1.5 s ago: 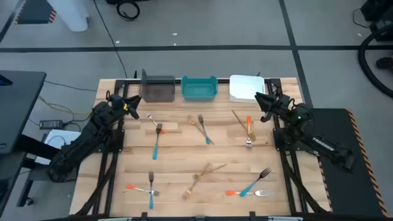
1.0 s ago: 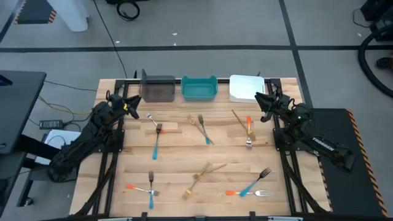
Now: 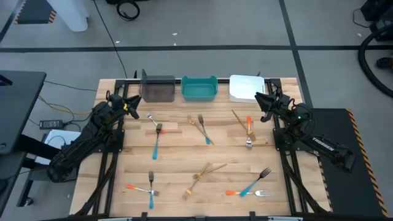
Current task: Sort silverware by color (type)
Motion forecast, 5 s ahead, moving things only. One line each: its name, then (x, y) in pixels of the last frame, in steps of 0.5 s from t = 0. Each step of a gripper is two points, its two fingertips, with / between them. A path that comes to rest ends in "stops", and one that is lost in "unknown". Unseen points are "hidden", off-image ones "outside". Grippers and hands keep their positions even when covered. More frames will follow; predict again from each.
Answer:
robot's left gripper: (140, 96)/(141, 97) (140, 96)/(141, 97) (139, 96)/(141, 97) (139, 95)/(141, 96) (140, 96)/(141, 96) (140, 96)/(141, 96) (139, 94)/(140, 95) (133, 87)/(134, 87) (133, 83)/(136, 84) (137, 87)/(140, 88) (138, 87)/(140, 88)
robot's right gripper: (255, 95)/(256, 93) (255, 95)/(256, 93) (255, 95)/(256, 93) (255, 95)/(256, 93) (266, 84)/(267, 83) (268, 83)/(269, 82) (268, 83)/(269, 82) (276, 76)/(278, 75) (261, 72)/(265, 70) (255, 88)/(258, 86) (246, 102)/(248, 100)

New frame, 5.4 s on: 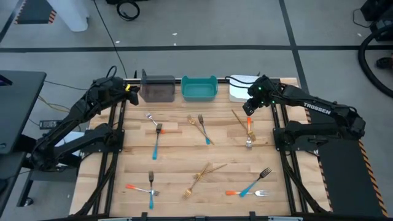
gold fork: (244, 126) (244, 126) (244, 126) (244, 126) (244, 126) (244, 126) (241, 126) (234, 117) (228, 93) (237, 78) (247, 84)
robot's left gripper: (138, 87)/(140, 88) (138, 87)/(140, 88) (138, 87)/(140, 88) (138, 87)/(140, 88) (138, 87)/(140, 88) (138, 87)/(140, 88) (138, 87)/(140, 88) (138, 86)/(140, 87) (141, 80)/(143, 81) (150, 74)/(153, 75) (155, 69)/(157, 70)
robot's right gripper: (244, 105)/(247, 103) (244, 105)/(246, 103) (246, 109)/(250, 106) (243, 120)/(247, 117) (240, 124)/(244, 121) (241, 126)/(243, 124) (238, 126)/(239, 126) (225, 118)/(225, 118) (224, 90)/(225, 89) (237, 76)/(237, 76) (243, 81)/(244, 80)

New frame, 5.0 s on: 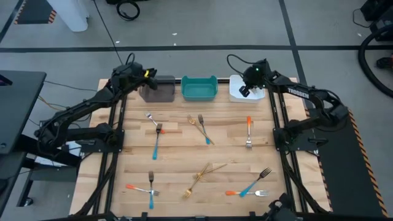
blue-handled fork: (157, 142) (157, 142) (157, 142) (157, 142) (157, 142) (157, 142) (157, 142) (159, 119) (155, 89) (154, 83) (158, 90)
robot's left gripper: (155, 69)/(157, 70) (151, 66)/(154, 67) (155, 89)/(157, 90) (153, 120)/(156, 121) (151, 131)/(154, 132) (157, 135)/(160, 136) (158, 138)/(158, 138) (166, 119)/(166, 120) (155, 76)/(156, 76) (158, 79)/(159, 80) (160, 81)/(161, 84)
robot's right gripper: (243, 81)/(244, 80) (245, 84)/(247, 81) (243, 70)/(246, 68) (244, 67)/(247, 65) (244, 67)/(247, 65) (244, 67)/(247, 65) (244, 67)/(247, 65) (244, 67)/(247, 65) (244, 67)/(247, 65) (244, 67)/(247, 65) (242, 71)/(245, 69)

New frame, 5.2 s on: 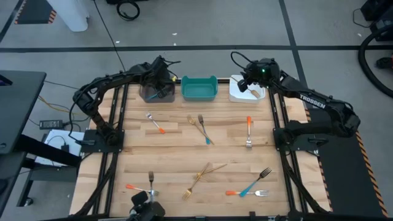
robot's left gripper: (161, 84)/(163, 86) (170, 81)/(171, 83) (173, 77)/(175, 80) (172, 82)/(174, 85) (179, 96)/(181, 98) (185, 123)/(187, 125) (188, 153)/(190, 155) (196, 175)/(198, 177) (194, 182)/(196, 184) (193, 182)/(195, 184) (191, 181)/(192, 182)
robot's right gripper: (240, 73)/(243, 71) (246, 97)/(249, 96) (249, 120)/(252, 120) (238, 131)/(240, 130) (246, 125)/(248, 124) (247, 119)/(249, 117) (244, 118)/(246, 116) stops

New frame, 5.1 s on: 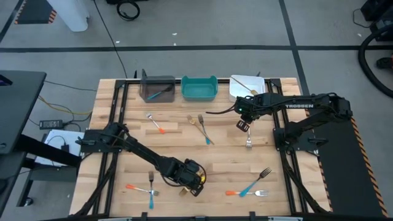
gold fork: (193, 180) (191, 168) (193, 138) (204, 104) (212, 85) (213, 81) (213, 80) (213, 80) (213, 79) (215, 78) (228, 77)
robot's left gripper: (192, 182)/(192, 182) (195, 178)/(195, 178) (194, 137)/(194, 137) (207, 101)/(207, 101) (213, 90)/(213, 90) (212, 87)/(212, 87) (212, 86)/(212, 87) (212, 86)/(212, 86) (212, 87)/(212, 87) (211, 85)/(212, 87) (204, 77)/(206, 79)
robot's right gripper: (244, 118)/(245, 116) (239, 123)/(241, 121) (221, 123)/(220, 121) (216, 102)/(217, 100) (216, 83)/(217, 82) (212, 77)/(214, 76) (215, 77)/(216, 76) (215, 77)/(216, 76) (213, 76)/(215, 75) (215, 74)/(215, 74) (227, 72)/(228, 71)

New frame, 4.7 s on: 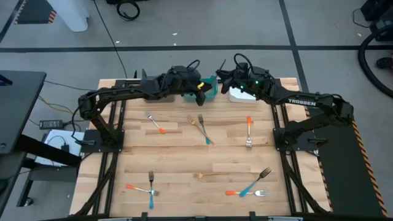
gold fork: (216, 76) (236, 77) (246, 84) (246, 85) (246, 85) (246, 85) (246, 85) (246, 85) (246, 85) (246, 85) hidden
orange-handled fork: (249, 132) (249, 132) (249, 132) (249, 132) (249, 132) (249, 132) (249, 132) (249, 132) (249, 132) (232, 118) (217, 60)
robot's left gripper: (210, 84)/(212, 86) (200, 73)/(202, 75) (195, 68)/(197, 69) (183, 78)/(186, 79) (172, 89)/(174, 91) (175, 92)/(176, 94) (177, 93)/(179, 95) (178, 92)/(179, 95) (179, 90)/(181, 93) (179, 86)/(181, 88) (180, 72)/(181, 74)
robot's right gripper: (218, 70)/(218, 70) (233, 71)/(234, 71) (244, 79)/(246, 77) (247, 78)/(250, 75) (240, 101)/(242, 99) (246, 117)/(249, 116) (245, 128)/(250, 127) (246, 133)/(251, 132) (249, 135)/(251, 134) (232, 120)/(232, 120) (216, 61)/(216, 61)

